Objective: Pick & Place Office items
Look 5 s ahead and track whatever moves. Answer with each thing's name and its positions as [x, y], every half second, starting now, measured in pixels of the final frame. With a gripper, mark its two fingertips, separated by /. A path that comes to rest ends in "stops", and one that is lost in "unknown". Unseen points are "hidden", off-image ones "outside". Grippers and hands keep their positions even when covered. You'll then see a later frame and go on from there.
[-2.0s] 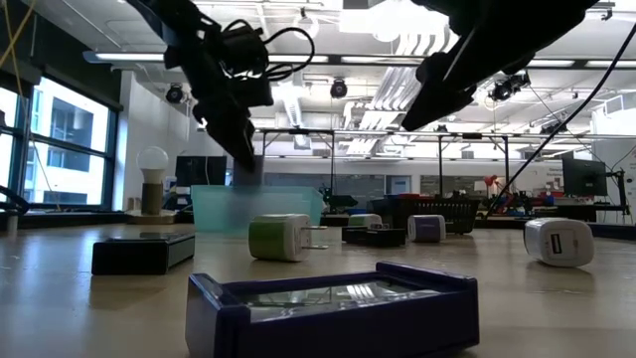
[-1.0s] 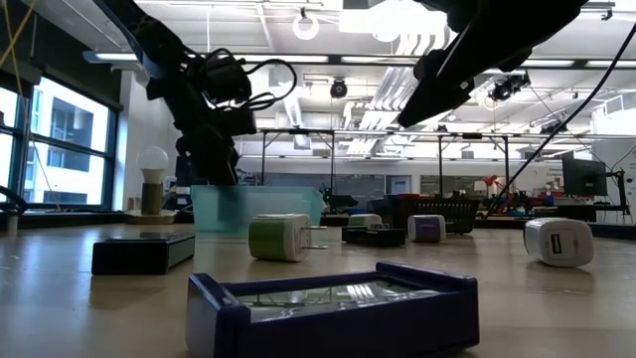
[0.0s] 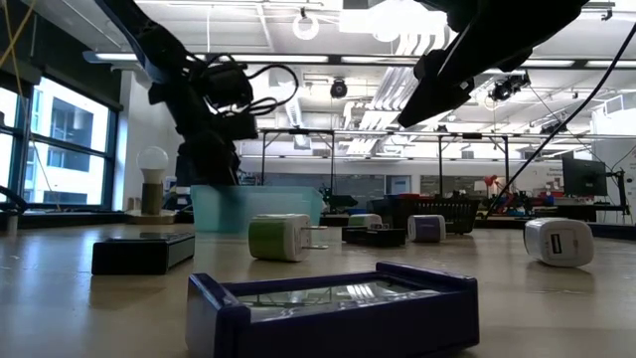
robot's left gripper: [241, 204]/[238, 204] [241, 212]/[237, 214] [249, 192]/[246, 193] [245, 138]/[244, 133] [164, 139]/[155, 115] [172, 118]/[158, 84] [108, 108]/[75, 79] [39, 180]/outside outside outside outside
robot's right gripper: [440, 84]/[404, 124] [439, 84]/[404, 124] [438, 85]/[403, 124] [437, 87]/[402, 123] [436, 87]/[402, 123] [437, 88]/[401, 123] [422, 96]/[392, 126] [417, 93]/[389, 124] [416, 93]/[389, 124] [417, 93]/[389, 124] [414, 89]/[389, 124]

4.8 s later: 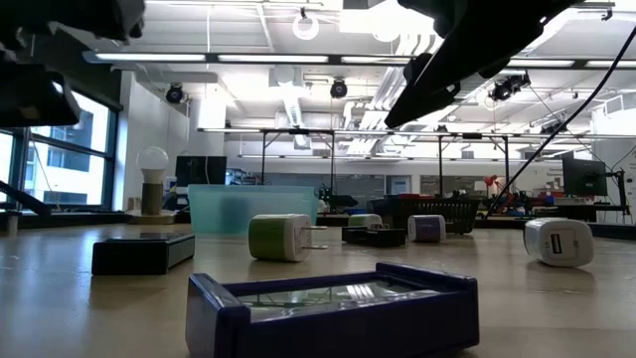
robot's right gripper: [416, 93]/[390, 125] [412, 83]/[395, 126] [437, 22]/[416, 100] outside/[439, 84] [450, 1]/[432, 85] [449, 2]/[432, 86] [448, 2]/[431, 86] [447, 0]/[430, 85] outside/[430, 84] outside/[424, 74] outside/[393, 23]

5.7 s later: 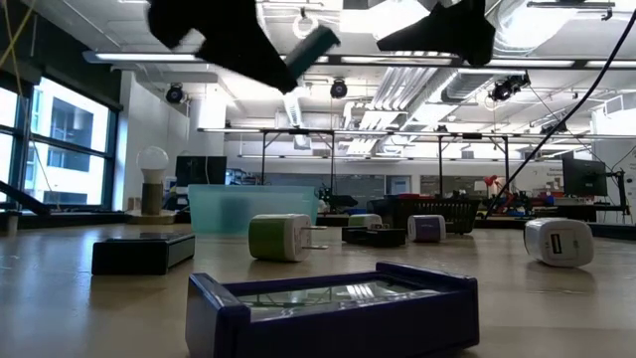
teal rectangular box: [306, 55] [324, 63] [326, 67] [328, 70] [328, 84] [339, 93] [371, 95] [424, 118] [441, 149] [443, 163] [445, 177]
robot's left gripper: [287, 79]/[293, 86] [303, 86]/[309, 92] [306, 89]/[312, 95] [307, 90]/[313, 96] [306, 89]/[313, 97] [292, 73]/[295, 80] [201, 27]/[169, 13] [119, 12]/outside [62, 12]/outside [58, 22]/outside [58, 22]/outside
robot's right gripper: outside/[378, 47] [329, 26]/[356, 90] [321, 43]/[348, 102] [326, 54]/[344, 92] [336, 71]/[339, 80] [343, 80]/[346, 88] [374, 78]/[377, 86] [423, 109]/[428, 113] [436, 150]/[442, 152] [438, 175]/[443, 175] [440, 175]/[445, 176]

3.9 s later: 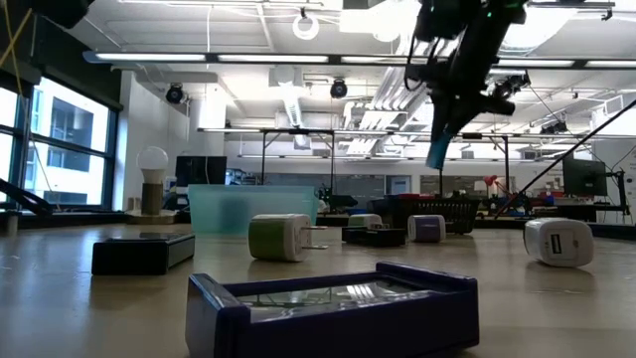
teal rectangular box: [440, 146] [443, 160] [445, 174] [445, 183] [441, 185] [444, 183] [434, 182] [427, 183] [430, 190] [431, 212] [424, 212]
robot's left gripper: [71, 12]/outside [58, 22]/outside [58, 23]/outside [46, 46]/outside [193, 122]/[150, 115] [233, 167]/[204, 152] [241, 172]/[224, 166] [251, 170]/[237, 163] stops
robot's right gripper: [435, 140]/[440, 141] [438, 174]/[443, 175] [439, 175]/[445, 175] [442, 176]/[445, 176] [440, 175]/[439, 175] [444, 175]/[441, 174] [434, 171]/[430, 171] [430, 171]/[425, 170] [433, 191]/[428, 190] [432, 201]/[428, 201] [419, 189]/[414, 189]

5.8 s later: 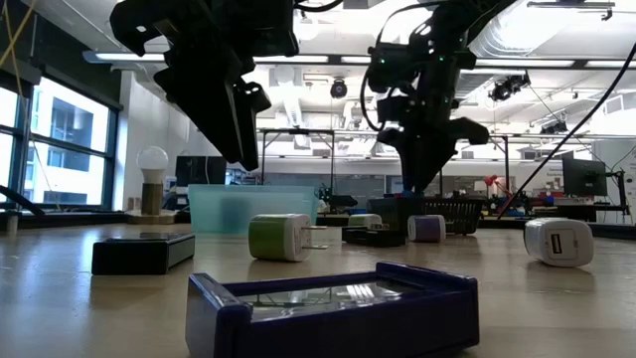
robot's left gripper: [251, 170]/[236, 163] [249, 171]/[234, 164] [239, 175]/[226, 169] [208, 174]/[195, 172] [137, 153]/[100, 146] [149, 145]/[116, 140] [152, 140]/[118, 133] [150, 136]/[115, 127] [146, 131]/[107, 119] [154, 132]/[116, 122] [151, 126]/[110, 113]
robot's right gripper: [416, 190]/[409, 190] [407, 187]/[400, 185] [399, 152]/[393, 149] [422, 84]/[418, 92] [539, 12]/[530, 44] outside/[614, 29] outside outside outside outside outside

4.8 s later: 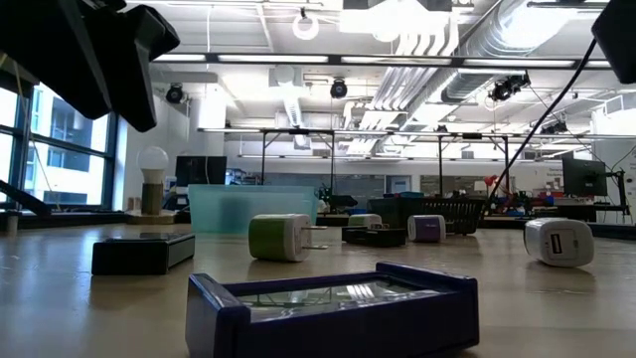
black slotted spatula: hidden hidden [622, 132] [561, 54] [451, 43] [408, 46] [406, 45] [401, 47] [403, 51] [399, 45] [399, 44]
robot's left gripper: [149, 128]/[108, 116] [151, 126]/[110, 114] [167, 95]/[102, 75] outside outside outside outside outside outside outside outside

